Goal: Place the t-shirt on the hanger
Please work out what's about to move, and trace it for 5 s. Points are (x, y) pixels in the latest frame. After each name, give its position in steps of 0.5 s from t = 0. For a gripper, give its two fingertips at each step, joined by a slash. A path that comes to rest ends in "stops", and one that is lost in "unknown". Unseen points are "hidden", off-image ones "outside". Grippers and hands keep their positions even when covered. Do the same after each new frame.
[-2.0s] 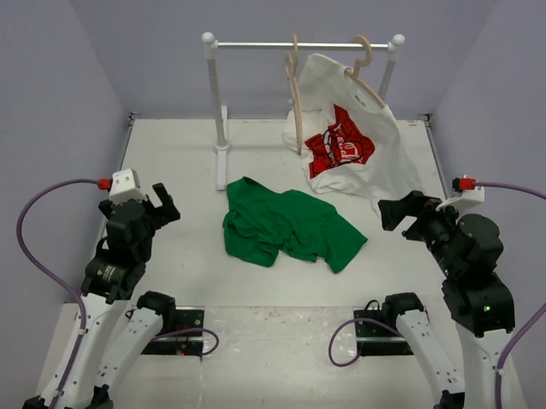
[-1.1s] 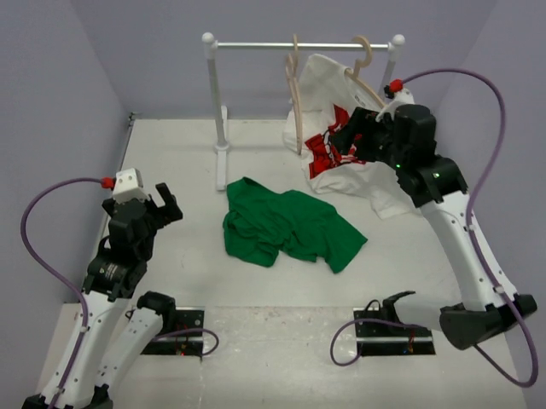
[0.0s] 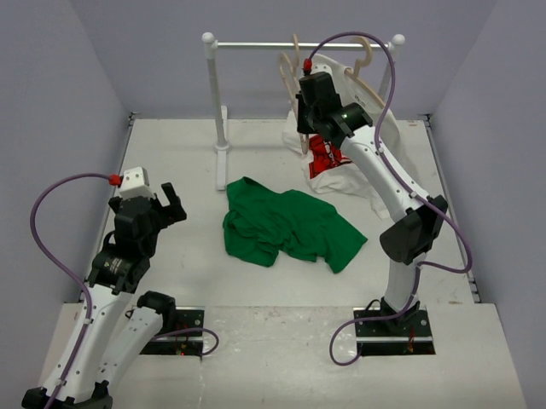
green t-shirt: (288, 225) (288, 225) (288, 225) (288, 225) (288, 225) (288, 225) (288, 225) (279, 222) (277, 222) (259, 213) (248, 197)
beige hanger: (296, 96) (298, 95) (312, 102) (336, 143) (340, 165) (336, 171) (334, 173) (310, 198) (303, 201) (284, 186) (270, 167)
robot's left gripper: (144, 207)/(177, 198) (148, 207)/(181, 199) (170, 203)/(201, 196) (221, 195)/(245, 193) (239, 179)/(251, 178) (238, 184)/(247, 184) (241, 185)/(241, 185) (245, 156)/(245, 156) (250, 161)/(250, 161) (248, 149)/(248, 149) (242, 131)/(242, 131)
robot's right gripper: (303, 123)/(307, 123) (306, 123)/(307, 123) (322, 129)/(323, 129) (357, 178)/(358, 178) (358, 202)/(359, 202) (356, 204)/(357, 204) (355, 205)/(356, 205) (341, 227)/(342, 227) (335, 227)/(336, 227) (313, 217)/(314, 216) (302, 196)/(303, 195)

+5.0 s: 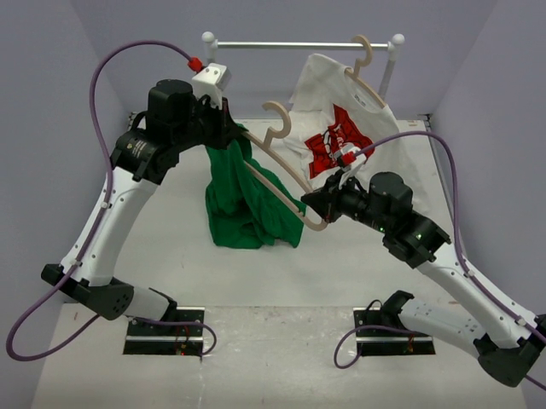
green t-shirt: (248, 198) (244, 194) (238, 189) (254, 191) (258, 199) (255, 202) (252, 204) (247, 202) (242, 202) (242, 203) (265, 190)
beige hanger: (271, 167) (257, 160) (258, 156) (296, 167) (289, 179) (285, 180) (280, 181) (273, 170) (269, 160) (271, 158) (274, 155)
robot's left gripper: (241, 130)/(241, 130) (255, 140)/(255, 140) (212, 104)/(247, 120) (237, 100)/(257, 141) (255, 124)/(256, 159) (266, 154)/(265, 170) (267, 168)/(267, 170) (263, 160)/(263, 161) (250, 157)/(251, 159) (257, 157)/(257, 158) (257, 160)/(257, 161)
robot's right gripper: (303, 196)/(304, 195) (285, 187)/(286, 187) (291, 183)/(292, 182) (329, 192)/(329, 191) (335, 198)/(336, 197) (332, 195)/(333, 194) (333, 191)/(333, 190) (347, 161)/(370, 152) (316, 188)/(327, 193) (287, 185)/(296, 189) (334, 170)/(335, 170)

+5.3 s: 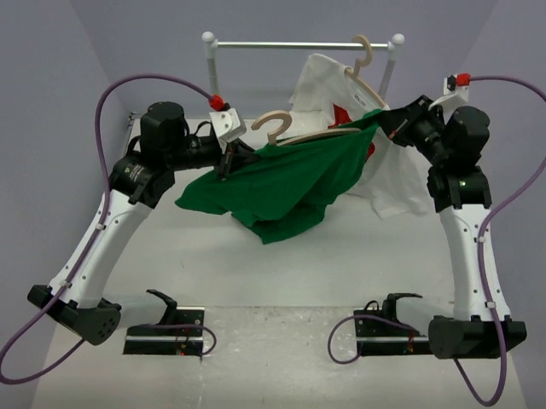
green t-shirt: (284, 180) (286, 179) (277, 181) (276, 182) (274, 183) (272, 185) (277, 178) (281, 177) (283, 184) (286, 187) (283, 184)
beige hanger: (276, 153) (278, 151) (277, 147) (275, 151) (273, 154) (271, 151) (273, 143) (278, 142) (282, 149) (288, 157) (282, 152)
robot's left gripper: (259, 155)/(260, 157) (268, 152)/(269, 153) (267, 150)/(267, 151) (258, 151)/(259, 152) (258, 158)/(258, 159) (257, 153)/(258, 154) (258, 139)/(258, 140) (267, 147)/(267, 148) (269, 150)/(270, 151) (277, 157)/(277, 158) (267, 151)/(268, 151)
robot's right gripper: (377, 114)/(377, 114) (346, 135)/(346, 135) (305, 144)/(305, 144) (318, 149)/(334, 152) (342, 149)/(359, 150) (343, 166)/(343, 166) (340, 184)/(343, 185) (342, 140)/(355, 138) (329, 135)/(330, 135) (299, 141)/(299, 141) (325, 157)/(342, 152)

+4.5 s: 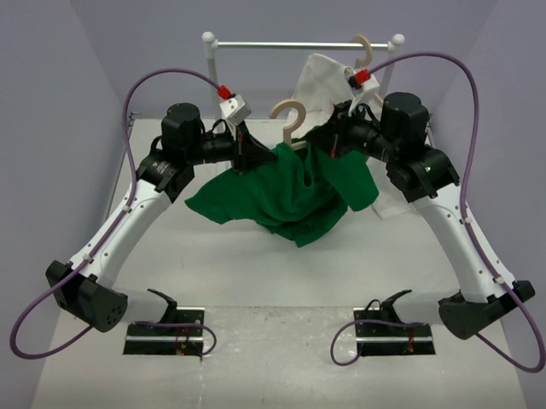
beige hanger: (288, 157) (282, 152) (276, 148) (278, 150) (280, 152) (281, 152) (282, 151) (282, 151) (282, 150) (282, 150) (282, 154)
robot's left gripper: (276, 155)/(276, 156) (271, 152)/(272, 153) (262, 147)/(263, 148) (264, 145)/(264, 145) (265, 152)/(266, 153) (267, 156)/(267, 156) (268, 153)/(269, 154) stops
robot's right gripper: (307, 135)/(307, 135) (312, 157)/(326, 152) (325, 181)/(342, 173) (330, 163)/(331, 163) (375, 120)/(375, 119) (379, 113)/(384, 112) (360, 131)/(374, 127) (341, 143)/(349, 144) (335, 139)/(351, 141) (340, 137)/(340, 137) (315, 142)/(316, 142)

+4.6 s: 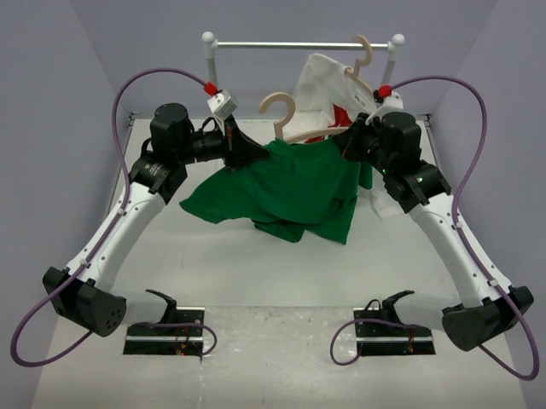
green t-shirt: (288, 186) (288, 189) (288, 192) (289, 195) (292, 200) (296, 204) (297, 204) (303, 202) (316, 197) (321, 194) (318, 192)
beige hanger: (282, 150) (282, 155) (283, 160) (284, 166) (285, 174) (288, 181) (288, 181) (296, 176) (314, 163) (323, 155) (324, 153)
robot's left gripper: (269, 152)/(269, 152) (270, 151)/(270, 152) (270, 157)/(271, 157) (273, 169)/(274, 170) (273, 179)/(273, 180) (274, 178)/(274, 179) (274, 180)/(274, 181) (265, 155)/(268, 178) (206, 140)/(229, 156) (223, 159)/(223, 159) (197, 152)/(197, 152)
robot's right gripper: (336, 138)/(336, 138) (306, 147)/(306, 147) (307, 150)/(314, 148) (293, 139)/(305, 121) (295, 145)/(297, 133) (304, 144)/(307, 130) (295, 146)/(293, 142) (301, 130)/(301, 129) (328, 118)/(328, 117) (344, 108)/(344, 107) (348, 106)/(348, 105)

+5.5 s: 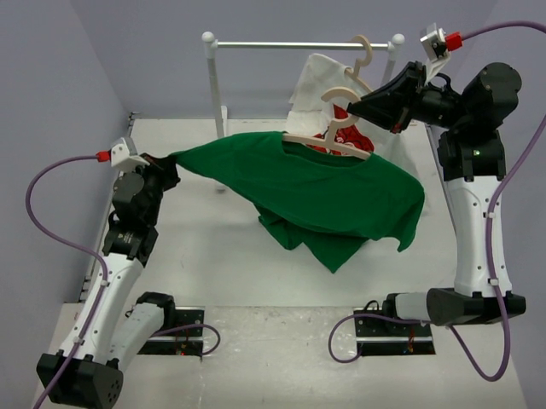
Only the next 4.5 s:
green t-shirt: (314, 191) (317, 159) (309, 177) (307, 174) (299, 149) stops
beige hanger: (324, 152) (336, 94) (313, 118) (311, 107) (313, 71) (310, 78) (309, 81) stops
robot's left gripper: (172, 157)/(172, 157) (129, 136)/(159, 120) (142, 157)/(175, 148) (166, 202)/(197, 200) (169, 199)/(199, 198) (172, 199)/(202, 199) (174, 199)/(204, 200) (153, 205)/(184, 197) (135, 204)/(167, 191) (140, 208)/(172, 197)
robot's right gripper: (349, 105)/(349, 104) (374, 35)/(375, 34) (329, 75)/(330, 74) (324, 61)/(324, 61) (324, 34)/(325, 34) (317, 44)/(318, 44) (315, 53)/(318, 53) (316, 65)/(352, 64) (371, 168)/(407, 172) (394, 200)/(429, 209)

